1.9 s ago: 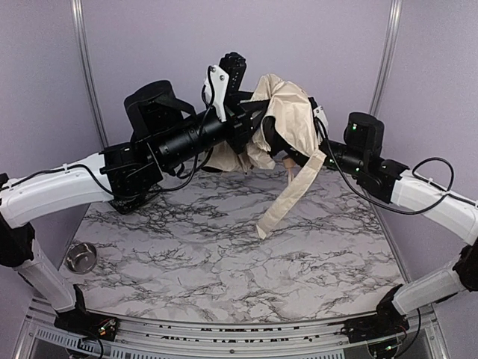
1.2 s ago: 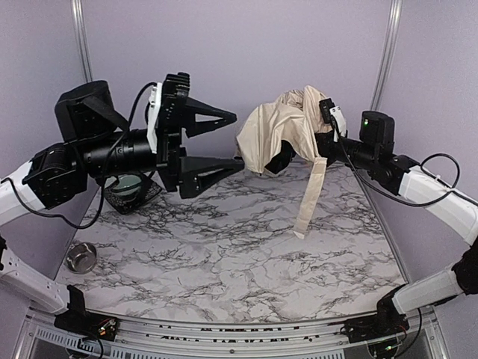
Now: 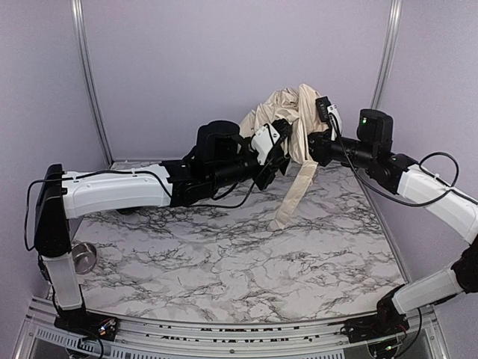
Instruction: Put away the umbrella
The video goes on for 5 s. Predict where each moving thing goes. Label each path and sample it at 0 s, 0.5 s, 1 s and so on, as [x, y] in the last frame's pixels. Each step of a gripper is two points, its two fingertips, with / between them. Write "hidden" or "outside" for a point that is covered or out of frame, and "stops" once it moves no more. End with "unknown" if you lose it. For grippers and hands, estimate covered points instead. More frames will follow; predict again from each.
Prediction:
beige folding umbrella: [287, 129] [300, 120] [301, 120] [300, 120] [297, 122] [279, 153] [254, 209] [240, 237] [229, 247] [217, 253] [217, 256]
robot's left gripper: [285, 153]/[287, 154] [252, 183]/[259, 209] [275, 182]/[281, 214] [290, 204]/[290, 204] [240, 199]/[240, 199] [230, 199]/[230, 199] [229, 205]/[229, 205] [229, 212]/[229, 212] [227, 216]/[227, 216] [196, 150]/[210, 168] [180, 172]/[194, 190]
robot's right gripper: [293, 139]/[297, 137] [309, 128]/[314, 126] [310, 128]/[315, 125] [309, 127]/[314, 124] [311, 127]/[315, 124] [290, 173]/[291, 165] [268, 251]/[267, 242] [254, 279]/[253, 271] [243, 287]/[242, 280] [232, 287]/[231, 281] [230, 290]/[230, 285]

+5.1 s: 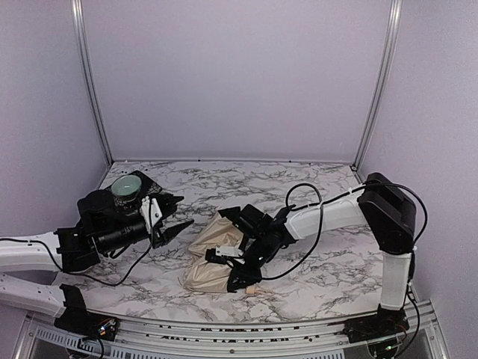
beige folding umbrella: [217, 257] [218, 263] [221, 262] [226, 257] [224, 256] [222, 254] [218, 253] [213, 252] [212, 250] [210, 249] [207, 246]
robot's left gripper: [183, 198]/[193, 220] [205, 264]/[203, 295] [206, 270]/[207, 285] [209, 266]/[211, 275] [207, 265]/[209, 271] [206, 265]/[209, 271] [201, 266]/[204, 272] [202, 266]/[205, 270] [203, 263]/[205, 265] stops
robot's right gripper: [229, 292]/[229, 288] [230, 296]/[230, 293] [230, 294]/[230, 292] [241, 288]/[244, 279] [242, 262]/[246, 249] [300, 259]/[307, 256] [240, 277]/[243, 275] [249, 259]/[258, 248] [220, 285]/[217, 260] [222, 273]/[217, 251] [217, 268]/[214, 258]

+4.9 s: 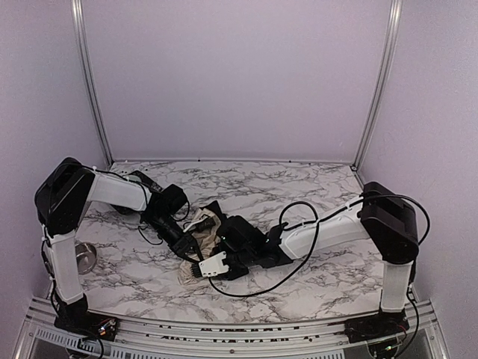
beige folding umbrella: [206, 246] [210, 245] [211, 261] [216, 268] [219, 268] [224, 266] [227, 263] [225, 262] [223, 260] [221, 257] [217, 252]
robot's left gripper: [201, 263]/[203, 264] [189, 225]/[201, 239] [182, 232]/[189, 264] [197, 271]/[195, 300] [199, 275]/[199, 286] [208, 275]/[208, 283] [211, 273]/[211, 278] [210, 273]/[211, 276] [208, 272]/[208, 274] [207, 271]/[208, 273] [201, 253]/[205, 268]
robot's right gripper: [217, 269]/[213, 256] [218, 270]/[217, 260] [220, 286]/[219, 277] [219, 291]/[219, 287] [220, 287]/[221, 284] [233, 277]/[235, 269] [245, 275]/[248, 254] [233, 288]/[231, 263] [228, 282]/[226, 259] [228, 276]/[225, 258] [223, 266]/[222, 257]

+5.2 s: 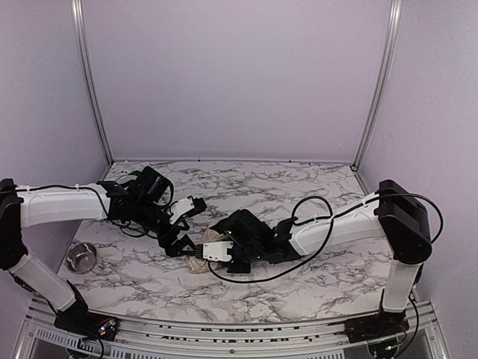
beige folding umbrella: [215, 251] [217, 256] [220, 260] [224, 264] [228, 266] [228, 265] [226, 265] [223, 265] [220, 262] stops
robot's left gripper: [189, 230]/[198, 253] [195, 246]/[196, 283] [199, 252]/[196, 285] [206, 262]/[205, 274] [211, 261]/[211, 267] [211, 261]/[210, 268] [211, 262]/[211, 269] [209, 262]/[208, 268] [201, 247]/[203, 268] [195, 244]/[196, 271] [203, 247]/[197, 280]
robot's right gripper: [222, 264]/[222, 255] [218, 262]/[218, 255] [217, 269]/[217, 264] [223, 270]/[225, 264] [243, 254]/[246, 243] [246, 287]/[247, 256] [236, 281]/[233, 250] [234, 274]/[231, 254] [232, 271]/[231, 260] [229, 269]/[229, 260] [224, 268]/[225, 261]

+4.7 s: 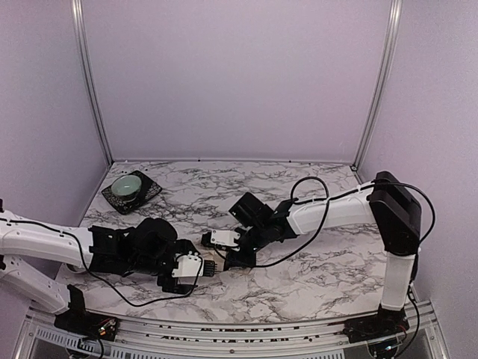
beige folding umbrella: [217, 259] [221, 259] [221, 259] [230, 256] [225, 242] [218, 175] [230, 155] [231, 146] [227, 144] [233, 144] [225, 131]
robot's left gripper: [198, 254]/[196, 284] [205, 246]/[198, 278] [204, 247]/[199, 270] [209, 256]/[208, 259] [204, 242]/[204, 246] [197, 181]/[198, 186] [205, 161]/[207, 167] [207, 153]/[209, 159] [204, 150]/[205, 156] [208, 150]/[210, 156] [196, 138]/[198, 143]
robot's right gripper: [226, 269]/[227, 261] [223, 268]/[223, 261] [223, 266]/[223, 260] [231, 263]/[234, 252] [249, 259]/[256, 235] [250, 228]/[259, 208] [221, 223]/[231, 200] [218, 203]/[219, 200] [219, 206]/[219, 206] [216, 205]/[219, 197] [215, 204]/[215, 204]

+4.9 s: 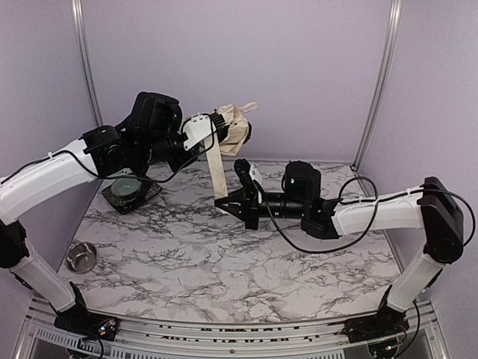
beige folding umbrella: [224, 132] [228, 123] [236, 151] [244, 192] [251, 234] [238, 255] [229, 256] [226, 260] [226, 264] [230, 257] [231, 251]
robot's left gripper: [196, 138]/[198, 143] [203, 129]/[206, 133] [215, 164]/[216, 169] [228, 207]/[228, 213] [229, 237]/[228, 242] [221, 256]/[221, 259] [216, 255]/[216, 257] [208, 248]/[207, 259] [213, 243]/[209, 263] [213, 251]/[213, 252] [214, 243]/[214, 245]
robot's right gripper: [215, 204]/[215, 204] [222, 220]/[222, 219] [242, 174]/[242, 174] [233, 154]/[233, 153] [238, 203]/[238, 203] [236, 238]/[237, 238] [225, 239]/[225, 239] [217, 246]/[217, 246] [213, 249]/[213, 249] [216, 241]/[216, 240] [220, 256]/[221, 251]

